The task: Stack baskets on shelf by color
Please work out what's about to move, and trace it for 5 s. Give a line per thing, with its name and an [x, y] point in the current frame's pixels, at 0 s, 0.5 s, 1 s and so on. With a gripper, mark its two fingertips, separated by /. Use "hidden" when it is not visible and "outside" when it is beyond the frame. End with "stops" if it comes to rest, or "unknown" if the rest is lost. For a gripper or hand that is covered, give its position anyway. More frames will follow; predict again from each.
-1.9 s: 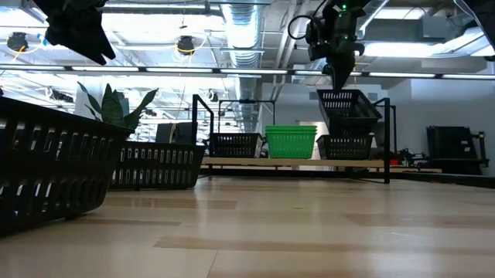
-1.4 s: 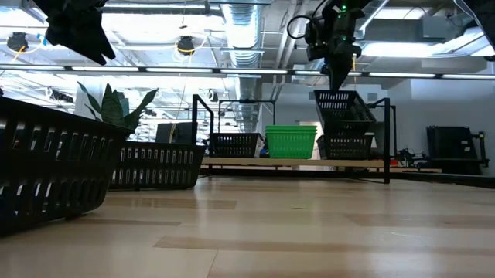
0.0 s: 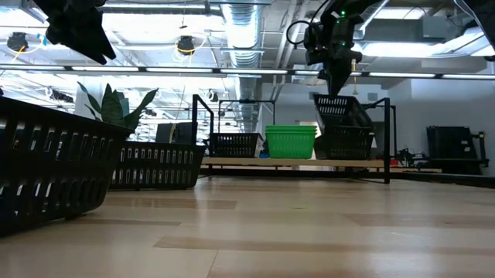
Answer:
black slotted plastic basket: [343, 119] [344, 133] [345, 144] stops
black slotted plastic basket: [148, 165] [148, 165] [148, 165] [148, 165] [148, 165] [144, 160] [134, 146] [136, 140] [141, 136] [147, 136] [157, 146]
robot's right gripper: [332, 99]/[331, 99] [329, 99]/[326, 100] [314, 65]/[315, 76] [220, 26]/[219, 34] [207, 136]/[203, 135] [179, 112]/[192, 119] [194, 143]/[209, 146] [194, 144]/[208, 147] [176, 127]/[193, 133] [168, 149]/[185, 154] [159, 114]/[172, 118]

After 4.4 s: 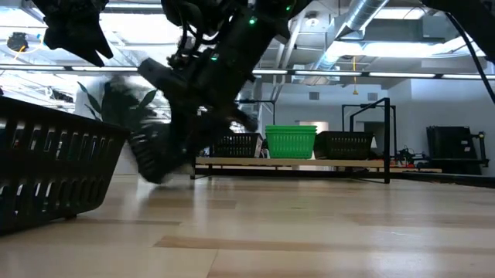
black slotted plastic basket: [145, 134] [155, 144] [165, 155] [175, 165] [175, 165] [175, 165] [175, 165] [175, 165] [175, 155] [175, 145] [191, 126]
robot's right gripper: [169, 150]/[187, 155] [162, 130]/[177, 136] [180, 118]/[187, 118] [192, 145]/[198, 144] [194, 147]/[200, 146] [194, 147]/[200, 146] [195, 148]/[201, 147] [194, 151]/[199, 150] [198, 156]/[202, 155] [204, 159]/[204, 159] [227, 70]/[227, 70]

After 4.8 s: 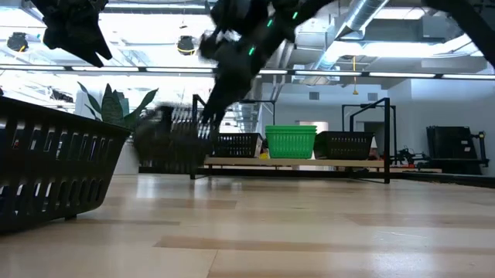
black slotted plastic basket: [175, 139] [215, 107] [236, 96] [235, 110] [242, 115] [243, 123] [240, 136] [239, 144] stops
robot's left gripper: [103, 67]/[110, 60] [103, 67]/[110, 60] [103, 67]/[110, 61] [103, 67]/[110, 61] [103, 67]/[110, 61] [103, 67]/[110, 61] [103, 67]/[110, 61] [80, 84]/[85, 74] [35, 105]/[34, 89] outside [98, 193]/[97, 194]
robot's right gripper: [205, 118]/[205, 118] [259, 53]/[259, 53] [252, 95]/[252, 95] [255, 103]/[255, 104] [255, 104]/[255, 104] [254, 105]/[255, 106] [247, 99]/[248, 103] [228, 81]/[227, 90] [287, 42]/[280, 52] [292, 30]/[284, 40] [292, 26]/[285, 37]

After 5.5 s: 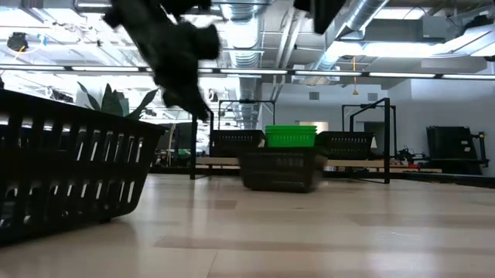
black slotted plastic basket: [282, 169] [292, 169] [292, 169] [292, 169] [292, 169] [294, 169] [294, 169] [297, 169] [296, 162] [290, 156] [298, 127]
black slotted plastic basket: [70, 165] [70, 165] [73, 163] [127, 128] [164, 133] [191, 158] [200, 167] [200, 167] [200, 167] [194, 166] [190, 166]
robot's left gripper: [209, 119]/[209, 119] [28, 14]/[28, 14] [13, 55]/[13, 55] [100, 195]/[100, 195] [197, 180]/[197, 180] [198, 128]/[198, 128] [153, 56]/[149, 40] [124, 41]/[119, 23] [122, 47]/[117, 31] [119, 56]/[114, 42] [119, 56]/[114, 42]
robot's right gripper: [326, 22]/[318, 35] [332, 2]/[322, 14] outside/[322, 10] outside/[324, 7] [339, 9]/[331, 20] [331, 25]/[328, 30] [312, 116]/[316, 109] [306, 160]/[313, 156] [307, 161]/[309, 160] [304, 151]/[305, 151] [311, 92]/[311, 92]

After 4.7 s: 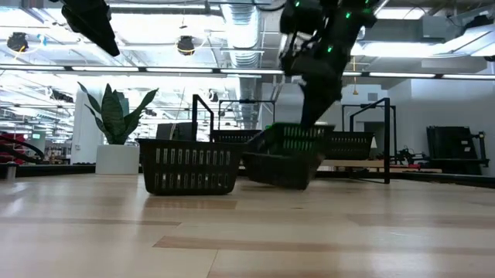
black slotted plastic basket: [287, 155] [310, 129] [351, 161] [349, 171] [344, 160] [328, 104] [325, 78] [343, 113] [344, 122] [345, 133] [346, 142]
robot's left gripper: [119, 56]/[114, 41] [119, 56]/[114, 42] [119, 56]/[114, 42] [118, 56]/[113, 42] [119, 56]/[114, 42] [121, 56]/[118, 43] [123, 56]/[120, 44] [127, 55]/[125, 45] [134, 59]/[134, 52] stops
robot's right gripper: [301, 128]/[301, 128] [324, 92]/[324, 92] [349, 134]/[350, 135] [346, 175]/[345, 174] [338, 167]/[338, 167] [325, 90]/[325, 90] [328, 66]/[328, 66] [332, 104]/[332, 104] [332, 107]/[331, 107] [327, 108]/[324, 108] [300, 80]/[301, 86]

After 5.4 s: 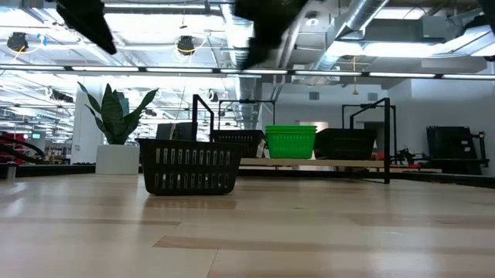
black slotted plastic basket: [190, 166] [190, 166] [188, 167] [192, 146] [196, 121] [204, 103] [220, 102] [237, 101] [242, 114] [242, 119] [237, 140]
robot's left gripper: [117, 54]/[113, 44] [101, 52]/[94, 39] [98, 53]/[94, 41] [96, 53]/[92, 40] [96, 53]/[92, 40] [95, 55]/[91, 43] [99, 53]/[96, 44] [99, 54]/[96, 44] [101, 53]/[99, 43] stops
robot's right gripper: [244, 69]/[242, 75] [181, 119]/[182, 120] [185, 139]/[185, 141] [183, 153]/[182, 156] [200, 176]/[200, 176] [208, 96]/[208, 96] [242, 86]/[242, 86] [242, 106]/[242, 106] [243, 117]/[243, 117] stops

